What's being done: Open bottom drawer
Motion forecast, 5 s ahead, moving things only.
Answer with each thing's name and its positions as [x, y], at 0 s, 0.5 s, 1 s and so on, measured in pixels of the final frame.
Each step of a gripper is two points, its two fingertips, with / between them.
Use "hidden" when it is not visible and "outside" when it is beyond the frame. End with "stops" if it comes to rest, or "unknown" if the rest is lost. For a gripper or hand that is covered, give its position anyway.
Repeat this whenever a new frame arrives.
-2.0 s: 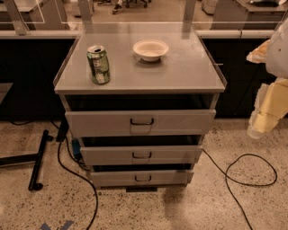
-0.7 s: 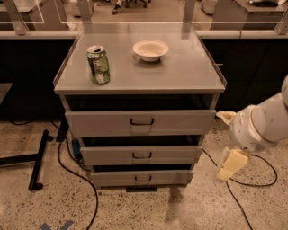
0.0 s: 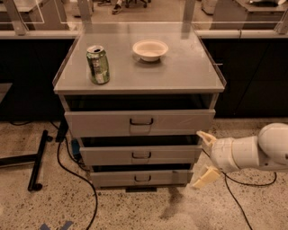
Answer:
white gripper with yellow fingers: [197, 133]/[193, 187] [187, 144]/[183, 195] [184, 148]/[180, 197] [183, 151]/[179, 199] [179, 160]/[175, 204] [169, 173]/[162, 212] [161, 181]/[152, 218] [159, 177]/[147, 212] [156, 172]/[144, 205] [153, 167]/[140, 199] [153, 165]/[139, 196]

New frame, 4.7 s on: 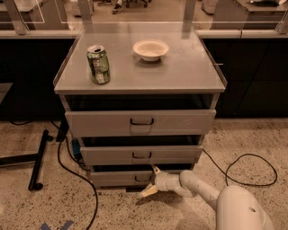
gray drawer with black handle: [142, 177] [142, 177] [142, 177] [142, 177] [142, 177] [142, 178] [142, 179] [142, 181] [142, 181] stops
white gripper with yellow fingers: [152, 165]/[139, 197] [153, 165]/[139, 196] [154, 165]/[139, 194] [155, 166]/[139, 192] [157, 166]/[142, 189] [155, 169]/[144, 186] [154, 172]/[147, 184] [153, 175]/[149, 184] [153, 177]/[149, 185] [153, 179]/[150, 187] [153, 181]/[150, 189]

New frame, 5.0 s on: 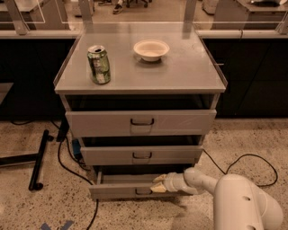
gray drawer with black handle: [142, 183] [142, 183] [142, 183] [142, 183] [142, 183] [142, 184] [142, 185] [142, 186] [142, 188] stops
white gripper with yellow fingers: [153, 181]/[150, 189] [153, 181]/[150, 189] [153, 180]/[150, 188] [154, 178]/[150, 187] [158, 175]/[151, 195] [162, 173]/[151, 203] [160, 177]/[151, 202] [158, 183]/[151, 202] [157, 186]/[153, 203] [157, 188]/[154, 203] [157, 189]/[154, 204]

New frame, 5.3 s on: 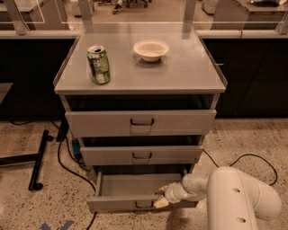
gray drawer with black handle: [142, 190] [142, 191] [143, 192] [143, 192] [143, 193] [143, 194] [142, 195] [142, 196] [143, 197] [143, 199] [143, 200]
white gripper with yellow fingers: [157, 191]/[154, 205] [157, 193]/[154, 208] [158, 195]/[155, 210] [158, 197]/[155, 211] [158, 197]/[155, 212] [157, 200]/[155, 214] [157, 201]/[155, 216] [160, 199]/[156, 217] [166, 194]/[158, 226] [168, 198]/[165, 228] [170, 203]/[169, 228]

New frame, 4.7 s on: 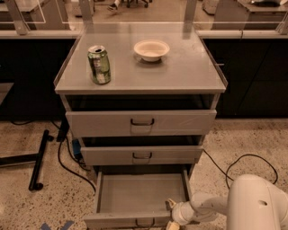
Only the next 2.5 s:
white gripper with yellow fingers: [168, 200]/[167, 228] [171, 204]/[171, 228] [174, 209]/[175, 228] [180, 209]/[180, 228] [185, 209]/[186, 228] [189, 208]/[190, 228]

